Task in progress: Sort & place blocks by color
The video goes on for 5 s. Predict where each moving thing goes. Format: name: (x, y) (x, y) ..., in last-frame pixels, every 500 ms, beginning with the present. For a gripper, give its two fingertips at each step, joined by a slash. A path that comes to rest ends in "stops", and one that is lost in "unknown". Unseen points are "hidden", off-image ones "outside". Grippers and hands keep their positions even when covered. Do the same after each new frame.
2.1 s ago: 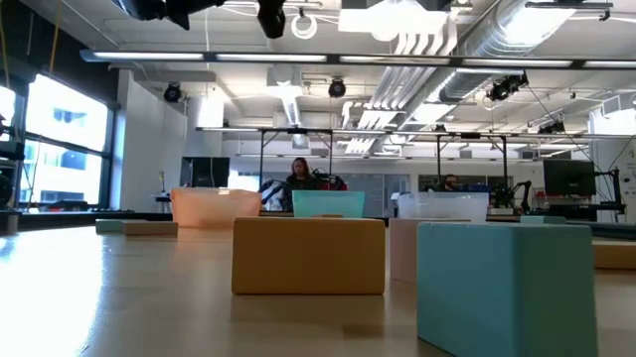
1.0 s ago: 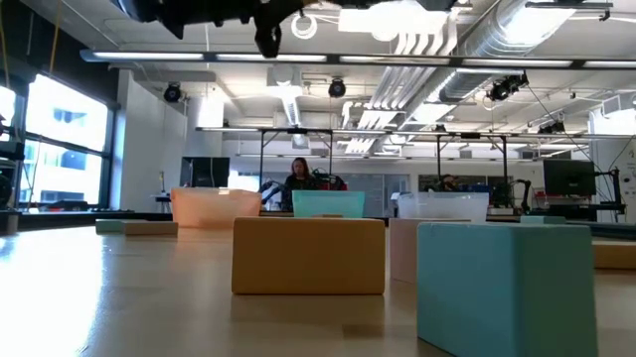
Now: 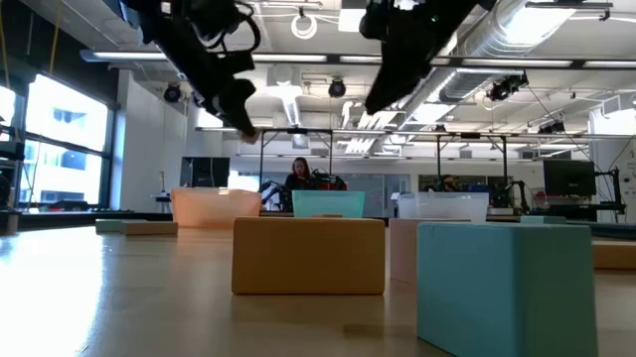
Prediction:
orange block: (248, 136) (232, 164) (228, 178) (225, 189) hidden hidden hidden hidden hidden hidden hidden
teal block: (543, 224) (543, 224) (543, 224) (543, 224) (543, 224) (543, 224) (511, 209) (471, 189) (409, 160) (356, 132) (328, 158)
robot's left gripper: (246, 130)/(251, 132) (230, 159)/(235, 161) (224, 182)/(229, 184) (220, 185)/(227, 187) (221, 183)/(230, 187) (227, 176)/(237, 180) (233, 174)/(242, 177) (249, 175)/(256, 174) (275, 161)/(281, 154) (297, 128)/(304, 119) (250, 154)/(255, 146)
robot's right gripper: (367, 109)/(369, 116) (440, 158)/(448, 156) (480, 196)/(497, 188) (518, 208)/(542, 196) (523, 202)/(554, 190) (545, 234)/(575, 225) (546, 229)/(560, 224) (482, 198)/(494, 195) (414, 162)/(423, 161) (356, 133)/(364, 136) (331, 163)/(339, 166)

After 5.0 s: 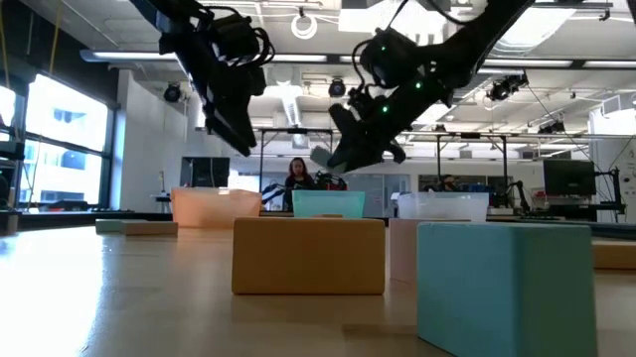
teal block: (327, 161) (333, 175) hidden hidden hidden hidden hidden hidden hidden hidden hidden
flat pink block: (150, 228) (150, 228) (150, 228) (150, 228) (150, 228) (150, 228) (150, 228) (169, 208) (191, 185) (242, 126) (288, 53)
robot's left gripper: (248, 154)/(253, 146) (191, 176)/(193, 173) (155, 187)/(157, 183) (152, 188)/(157, 184) (154, 186)/(161, 183) (142, 208)/(150, 208) (129, 230)/(134, 236) (135, 233)/(134, 234) (164, 210)/(161, 203) (231, 144)/(225, 131) (285, 61)/(276, 41)
robot's right gripper: (331, 166)/(338, 170) (335, 179)/(343, 183) (330, 175)/(340, 179) (329, 143)/(339, 149) (328, 120)/(336, 126) (325, 117)/(334, 123) (325, 117)/(334, 123) (325, 103)/(332, 110) (332, 53)/(334, 59) (338, 23)/(330, 30) (339, 8)/(326, 15)

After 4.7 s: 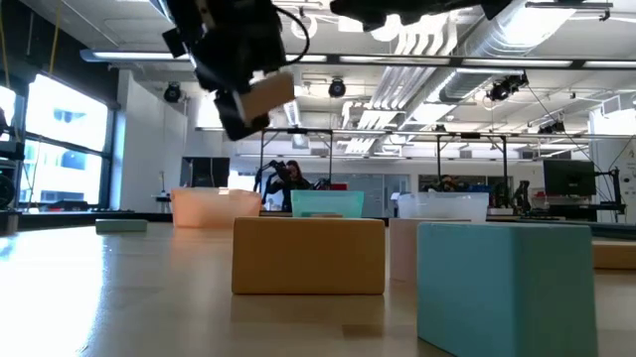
flat pink block: (264, 97) (299, 32) (301, 18) (303, 4) (322, 43) (346, 95) (373, 140) (410, 158) hidden hidden hidden
robot's left gripper: (255, 114)/(249, 97) (294, 54)/(284, 34) (303, 27)/(292, 6) (313, 5)/outside (329, 25)/outside (326, 106)/(324, 88) (296, 143)/(297, 134) (262, 164)/(261, 160) stops
robot's right gripper: (345, 1)/(333, 9) (331, 11)/(319, 18) outside outside outside/(311, 1) (333, 91)/(332, 91) (371, 143)/(372, 142) (404, 158)/(406, 157) (435, 181)/(438, 180) (445, 187)/(451, 187) (442, 182)/(451, 182)

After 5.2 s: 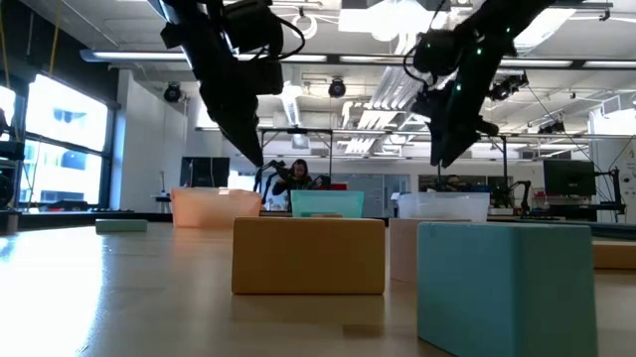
thick teal block: (507, 294) (507, 294) (507, 294) (507, 294) (507, 294) (507, 294) (507, 294) (510, 293) (516, 291) (522, 290) (414, 178)
robot's left gripper: (260, 164)/(260, 161) (237, 173)/(238, 170) (202, 178)/(202, 175) (165, 174)/(160, 173) (146, 171)/(142, 167) (145, 170)/(141, 166) (146, 170)/(142, 166) (156, 169)/(153, 163) (156, 169)/(153, 163) (157, 169)/(154, 163) (169, 166)/(168, 164)
robot's right gripper: (433, 166)/(442, 167) (397, 121)/(403, 129) (391, 43)/(390, 62) outside/(364, 9) outside outside/(412, 74) (545, 114)/(417, 158) (560, 134)/(425, 172) (575, 233)/(428, 240) (569, 307)/(459, 297) (392, 125)/(357, 141)

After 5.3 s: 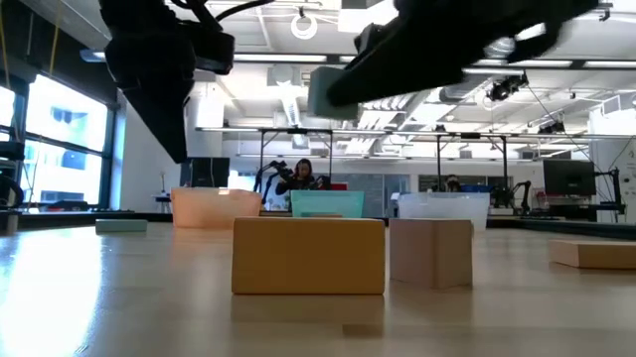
thick teal block: (333, 94) (318, 105) (326, 134) (336, 159) hidden hidden hidden hidden hidden hidden hidden
pink block: hidden hidden hidden hidden hidden hidden hidden hidden hidden (30, 177) (162, 97)
robot's left gripper: (183, 162)/(184, 163) (200, 155)/(200, 159) (227, 147)/(230, 140) (89, 163)/(72, 159) outside outside outside outside outside outside (201, 127)/(197, 113)
robot's right gripper: (329, 102)/(320, 104) (311, 121)/(313, 119) (320, 130)/(325, 130) (328, 171)/(334, 171) (331, 175)/(338, 178) (326, 173)/(338, 179) (318, 171)/(330, 177) (317, 157)/(328, 164) (327, 86)/(331, 101) (335, 31)/(326, 53) outside

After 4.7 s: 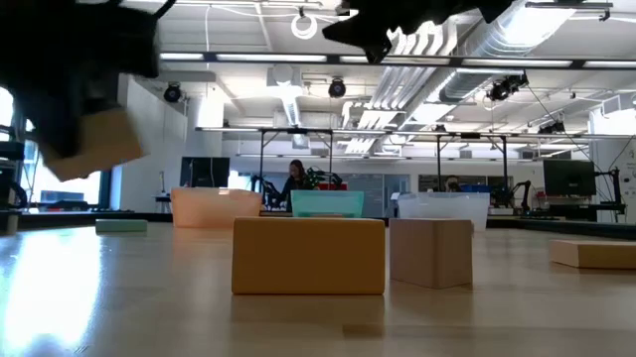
pink block: (91, 144) (209, 67) (271, 6) hidden (305, 5) (317, 41) (358, 117) (404, 158) (432, 177) (440, 191) hidden
robot's left gripper: (89, 177)/(80, 164) (244, 94)/(242, 81) (301, 5)/outside outside (319, 6)/outside (309, 50)/(316, 31) (273, 110)/(280, 103) (256, 126)/(259, 123) stops
robot's right gripper: (337, 6)/(325, 34) outside outside outside outside (299, 13)/(299, 23) (345, 125)/(348, 127) (392, 160)/(398, 158) (420, 178)/(427, 176) (424, 199)/(432, 196) (431, 187)/(446, 179)

